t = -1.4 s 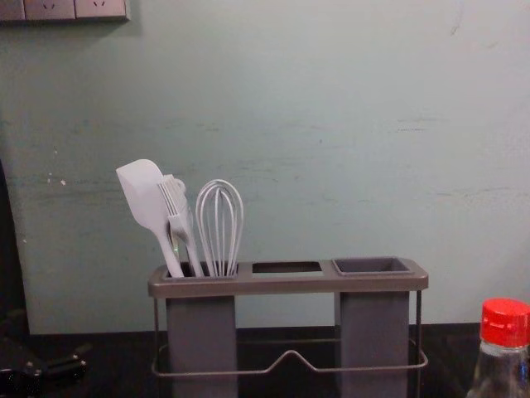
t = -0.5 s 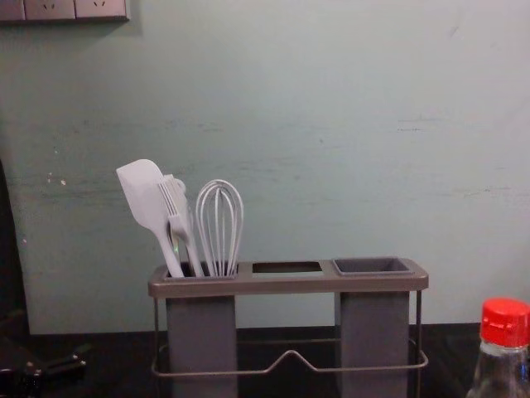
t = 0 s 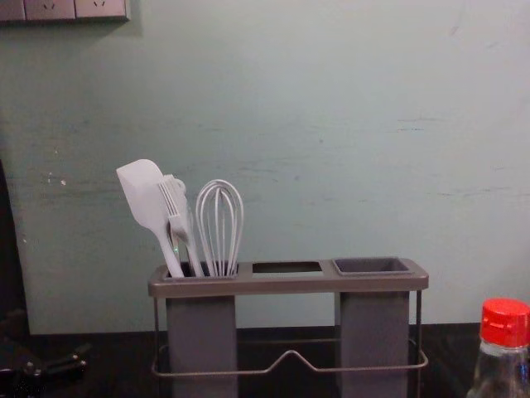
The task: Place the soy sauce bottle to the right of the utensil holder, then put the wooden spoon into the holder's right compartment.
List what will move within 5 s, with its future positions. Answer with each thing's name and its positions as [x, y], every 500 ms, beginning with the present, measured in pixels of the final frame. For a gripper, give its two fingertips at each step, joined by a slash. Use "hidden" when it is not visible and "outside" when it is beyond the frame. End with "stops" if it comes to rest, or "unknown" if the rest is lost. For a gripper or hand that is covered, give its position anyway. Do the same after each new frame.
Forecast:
robot's right gripper: [514, 355]/outside [514, 355]/outside [514, 355]/outside [514, 355]/outside outside outside outside outside [460, 342]/[509, 306] [448, 343]/[499, 308] [452, 346]/[500, 314]

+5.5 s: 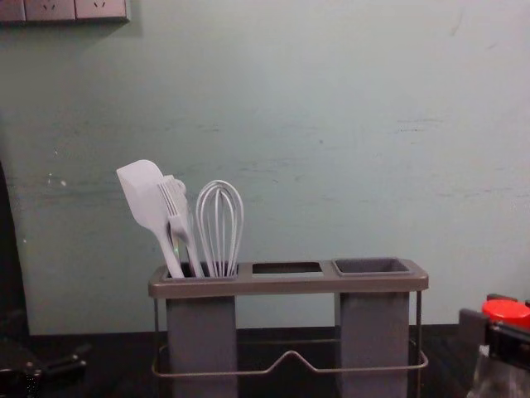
soy sauce bottle with red cap: [501, 365] [506, 353] [511, 341] [497, 333] [477, 333] [465, 333] [455, 333] stops
robot's right gripper: [463, 327]/[489, 310] [501, 292]/[521, 280] [519, 254]/outside [482, 244]/[504, 240] [460, 248]/[482, 245] [448, 251]/[469, 248] [436, 253]/[465, 249] [439, 232]/[492, 226] [450, 200]/[505, 190] [392, 331]/[446, 295] outside

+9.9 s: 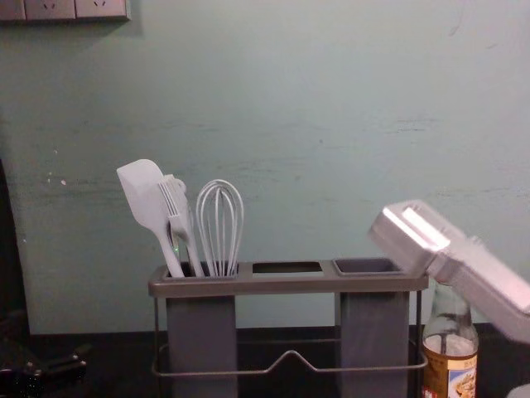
wooden spoon: hidden hidden [473, 325] [494, 294] [505, 282] [445, 242] [398, 152] [363, 119] [357, 156] [366, 212] [374, 244]
robot's right gripper: outside outside/[402, 359] [419, 263]/[476, 227] [434, 242]/[496, 207] [437, 242]/[498, 208] [378, 185]/[434, 149] [334, 85]/[392, 51] [310, 64]/[366, 33] [304, 94]/[359, 65] [318, 155]/[372, 125] [329, 185]/[384, 156]

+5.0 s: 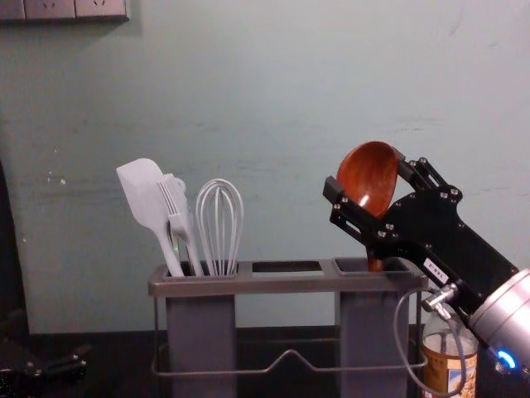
wooden spoon: [374, 244] [357, 262] [349, 269] stops
robot's right gripper: [329, 185]/[384, 156] [341, 133]/[410, 105] [447, 56]/[528, 35] [523, 82]/outside [514, 185]/outside [487, 283]/outside [498, 309]/outside [502, 297]/outside [498, 308]/outside stops

